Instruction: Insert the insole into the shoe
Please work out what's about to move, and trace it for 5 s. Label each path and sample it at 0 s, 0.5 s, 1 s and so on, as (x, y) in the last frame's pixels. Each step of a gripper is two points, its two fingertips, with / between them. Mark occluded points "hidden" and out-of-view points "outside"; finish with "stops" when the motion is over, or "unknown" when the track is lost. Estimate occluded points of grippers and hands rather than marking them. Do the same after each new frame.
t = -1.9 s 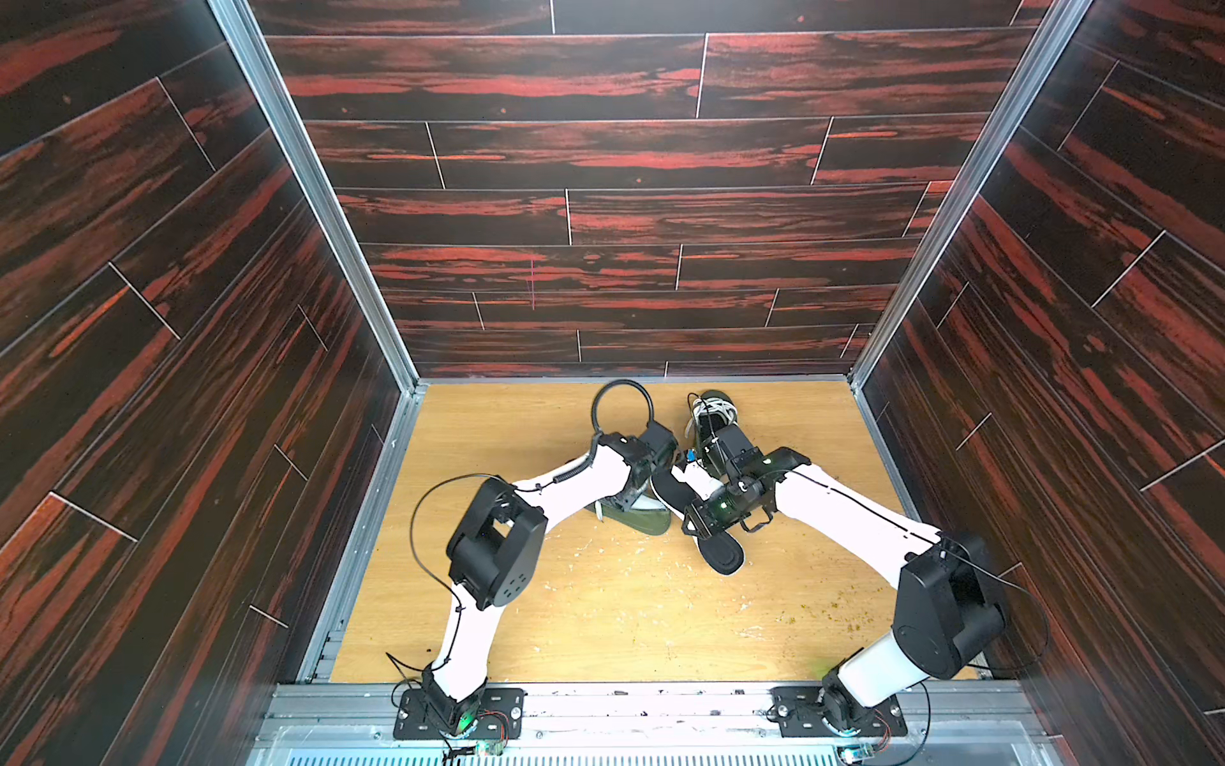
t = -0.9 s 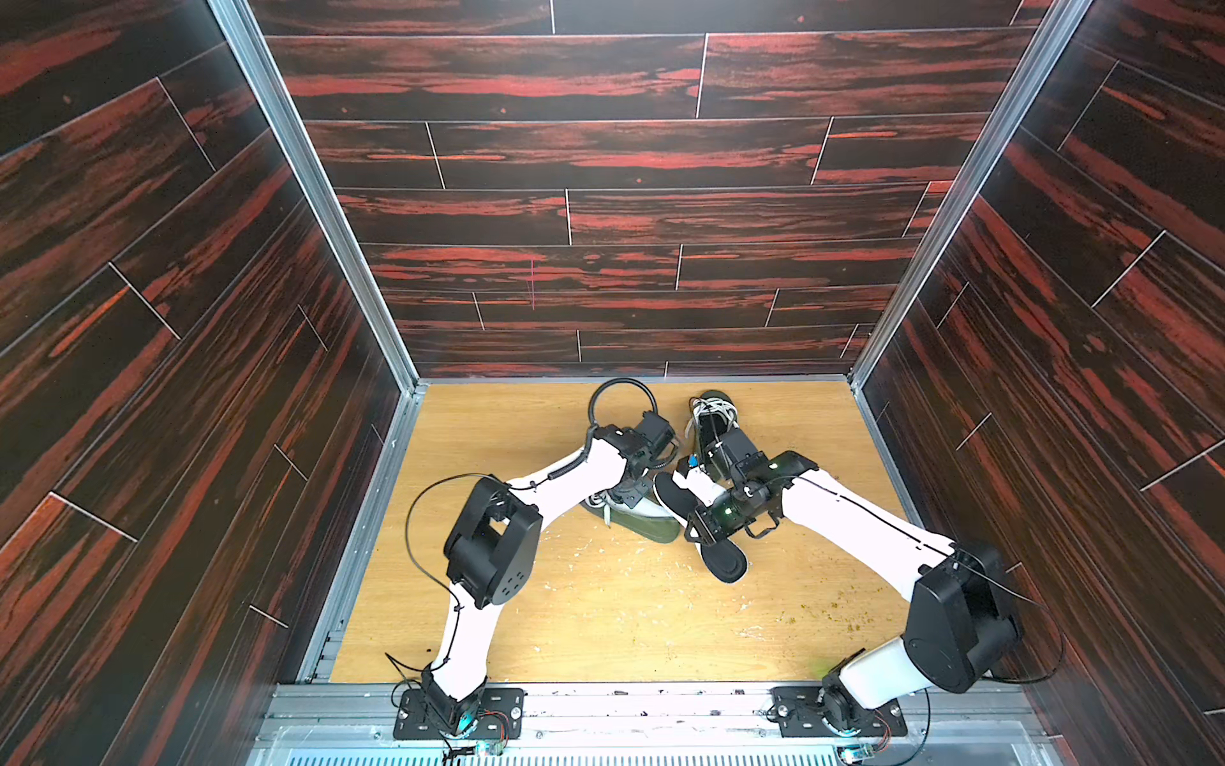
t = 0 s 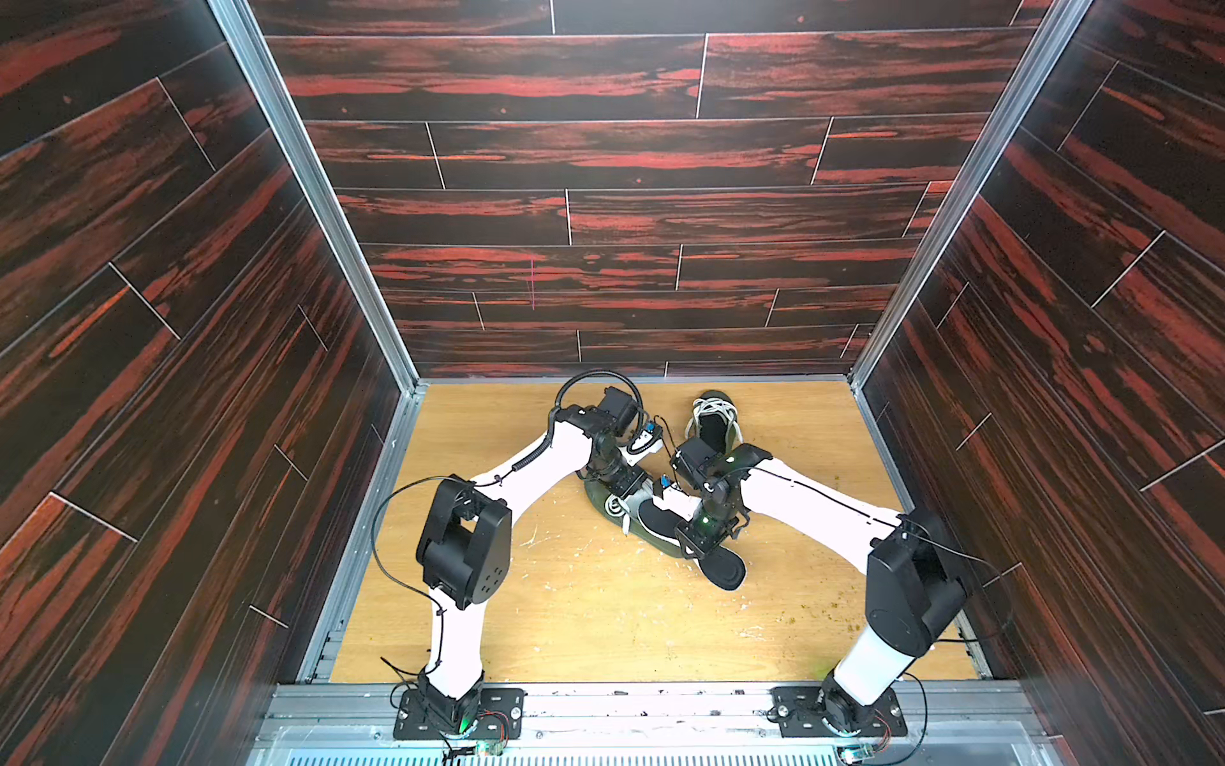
black insole: (691, 544) (691, 541) (701, 536) (701, 544) (689, 544) (678, 553) (678, 548) (680, 538) (678, 529) stops
right gripper: (687, 552)/(695, 544) (687, 549)/(695, 541) (697, 548)/(704, 540) (699, 559)/(706, 552) (688, 563)/(696, 555) (679, 564)/(687, 556) (676, 557)/(683, 550) (678, 546)/(685, 538) (680, 534)/(687, 527) stops

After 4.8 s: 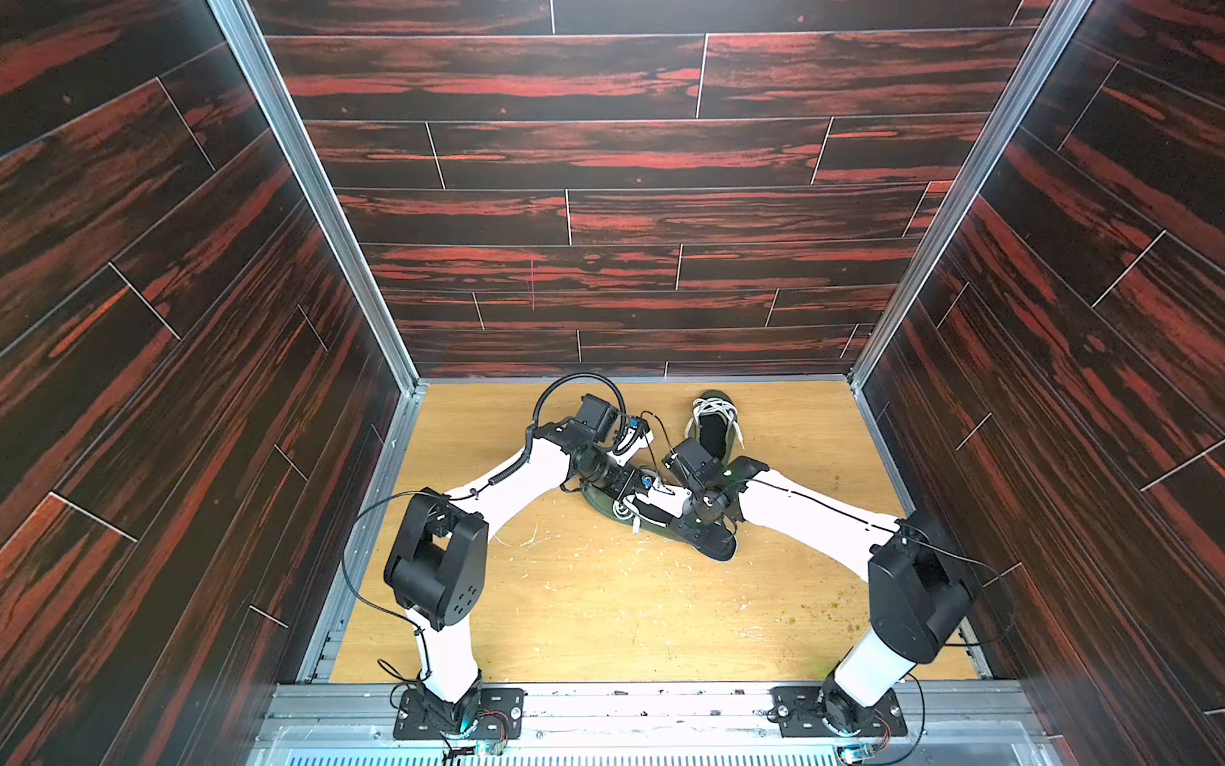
black insole: (681, 525) (677, 518) (675, 511) (678, 506) (680, 517) (677, 516) (670, 513) (663, 512) (655, 510) stops
right gripper: (683, 529)/(691, 521) (679, 523)/(687, 516) (675, 518)/(683, 510) (671, 512)/(680, 507) (680, 506)/(693, 513) (718, 504)/(726, 512) (714, 516)/(724, 528) (708, 512)/(714, 525) (696, 504)/(698, 521) (694, 513)/(698, 533) (689, 520)/(695, 541)

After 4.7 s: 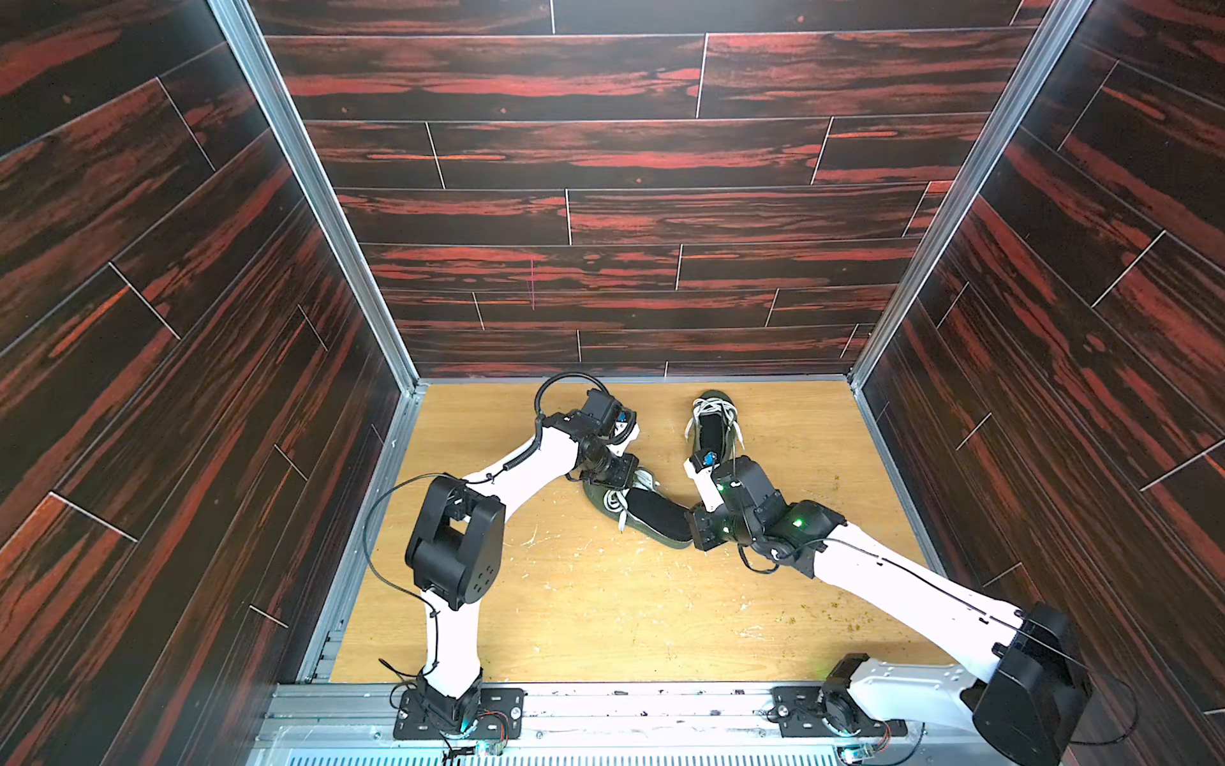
black insole: (651, 509) (647, 506) (645, 502) (643, 499) (641, 490) (641, 485) (648, 490) (653, 496) (651, 497) stops
right gripper: (691, 521)/(697, 542) (687, 518)/(694, 541) (685, 519)/(692, 541) (684, 524)/(691, 545) (675, 508)/(683, 528) (675, 494)/(684, 513) (699, 489)/(705, 506) (709, 494)/(713, 510) (704, 496)/(708, 511) (697, 496)/(700, 510) (683, 493)/(688, 506)

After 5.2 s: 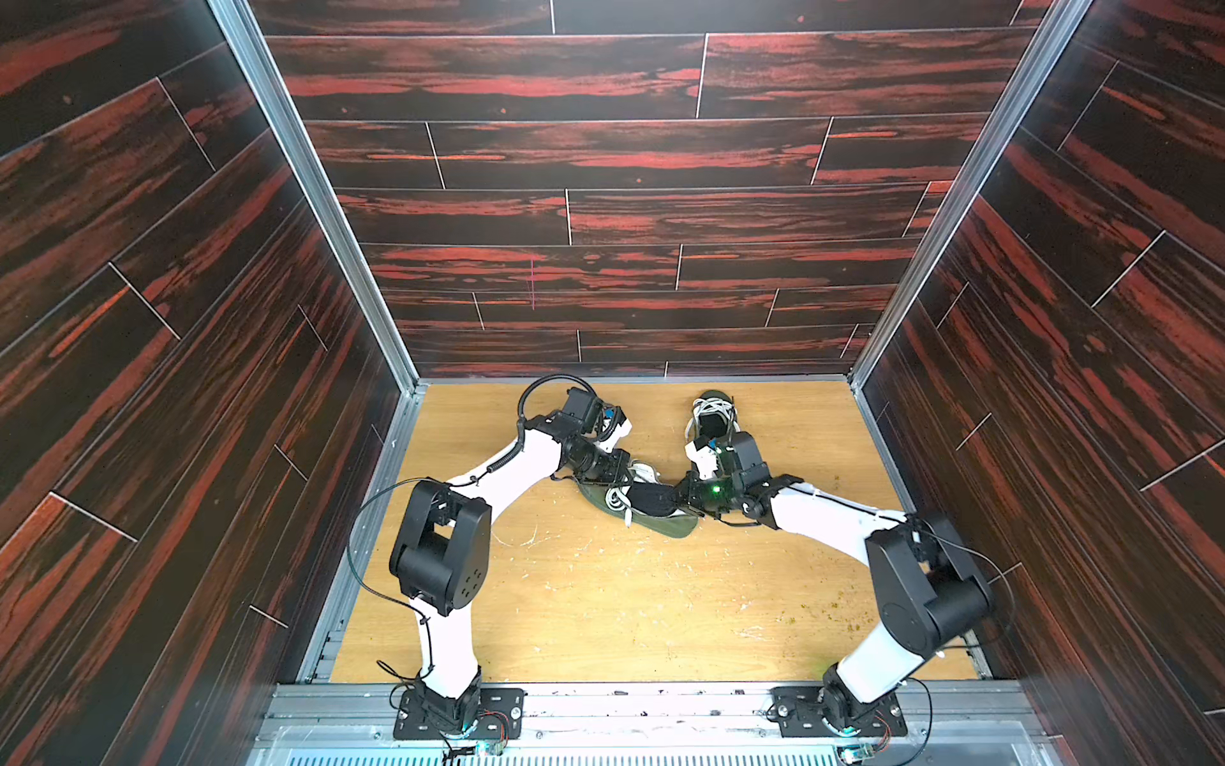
right gripper: (678, 492)/(683, 506) (670, 492)/(676, 506) (664, 498)/(670, 507) (661, 497)/(668, 507) (661, 494)/(669, 505) (668, 500)/(676, 509) (674, 498)/(682, 508) (659, 490)/(666, 503) (656, 491)/(664, 503) (655, 503)/(663, 513) (643, 515)/(649, 527)

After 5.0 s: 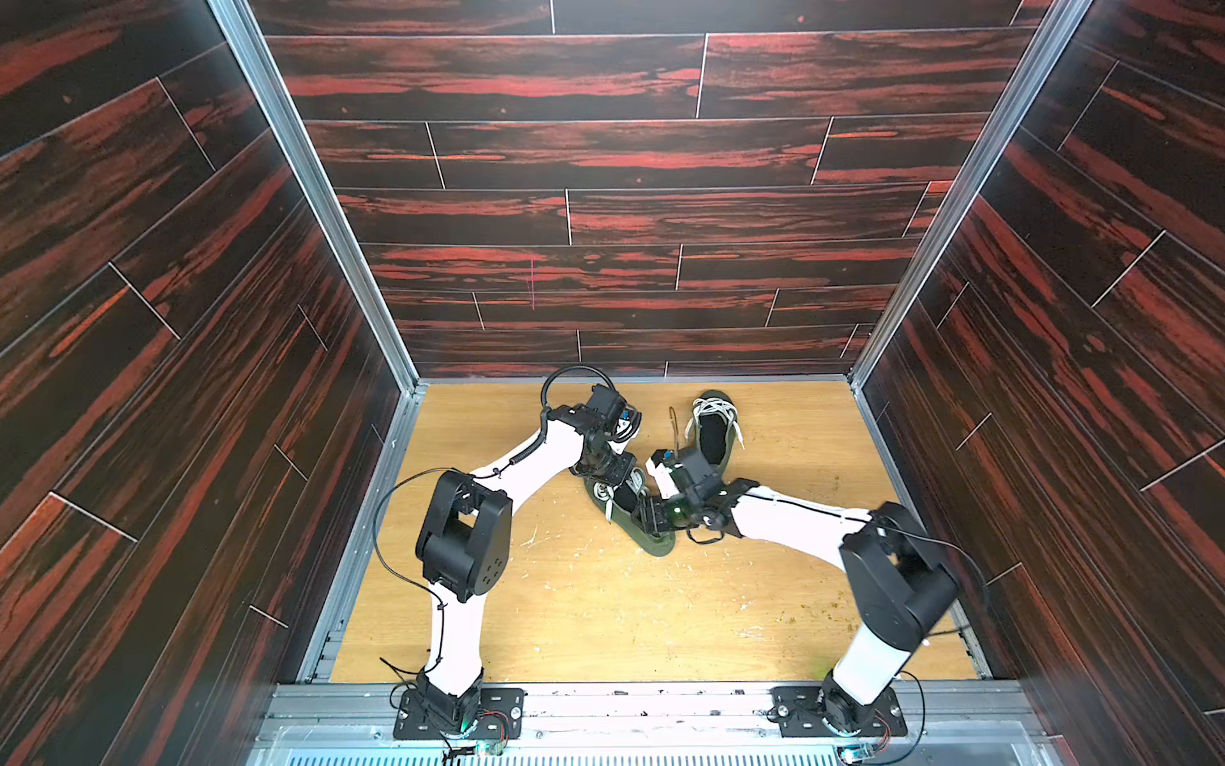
black insole: (630, 506) (632, 502) (634, 499) (626, 507) (606, 529) (603, 530) (602, 511) (606, 467) (612, 444) stops
green shoe with white laces: (628, 507) (631, 505) (632, 503) (624, 509) (606, 526) (603, 527) (603, 508) (608, 466) (614, 444) stops
green shoe with white laces: (712, 437) (712, 437) (712, 437) (712, 437) (712, 437) (712, 437) (712, 437) (712, 437) (712, 437) (693, 440) (662, 445)
left gripper: (618, 481)/(626, 475) (620, 483)/(628, 477) (619, 482)/(628, 476) (613, 494)/(623, 488) (600, 526)/(611, 521) (598, 530)/(608, 524) (592, 516)/(602, 511) (592, 473)/(602, 469) (598, 449)/(608, 445) stops
right gripper: (643, 515)/(649, 527) (647, 504)/(655, 514) (655, 494)/(661, 506) (652, 496)/(657, 510) (629, 516)/(633, 529) (641, 499)/(647, 511) (688, 482)/(695, 494) (728, 450)/(733, 462) (724, 426)/(730, 434) (704, 429)/(712, 434) (676, 430)/(684, 436)

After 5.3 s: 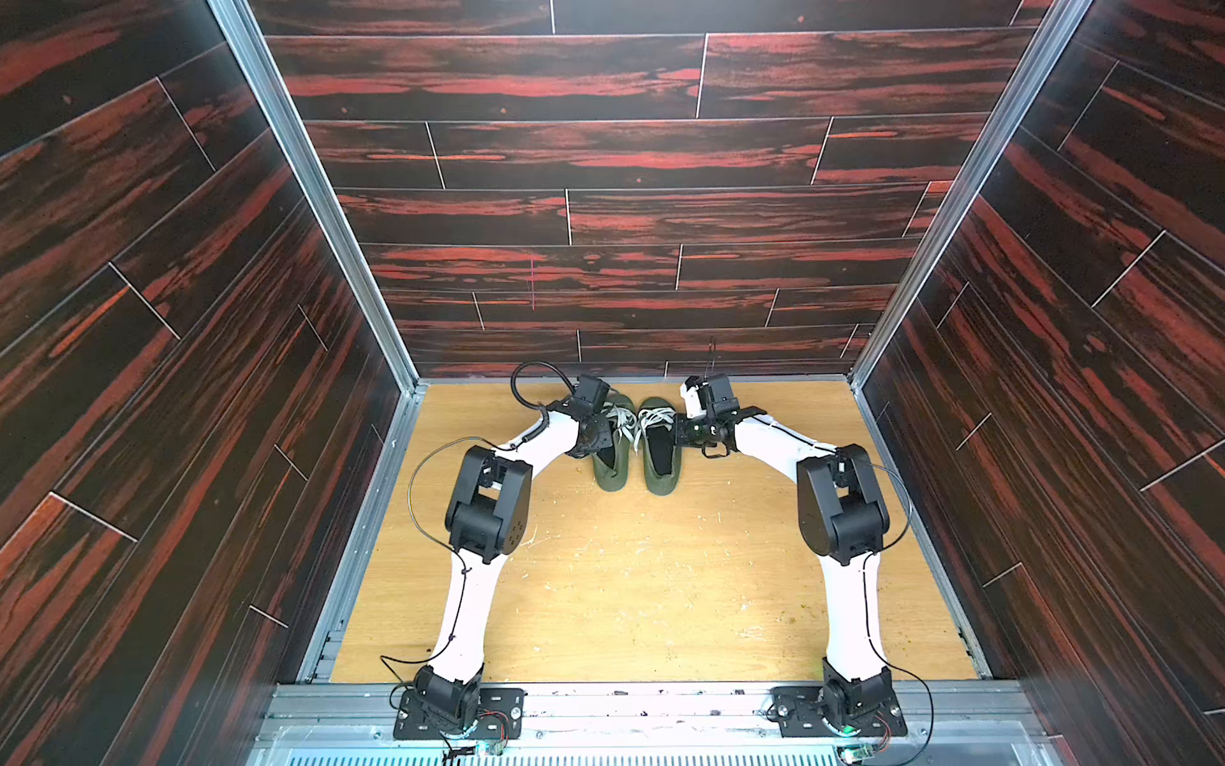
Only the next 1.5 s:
left gripper: (595, 450)/(605, 446) (593, 453)/(606, 445) (523, 466)/(544, 455) (444, 494)/(495, 480)
right gripper: (674, 429)/(681, 435) (675, 426)/(683, 439) (735, 450)/(742, 467) (792, 484)/(798, 502)

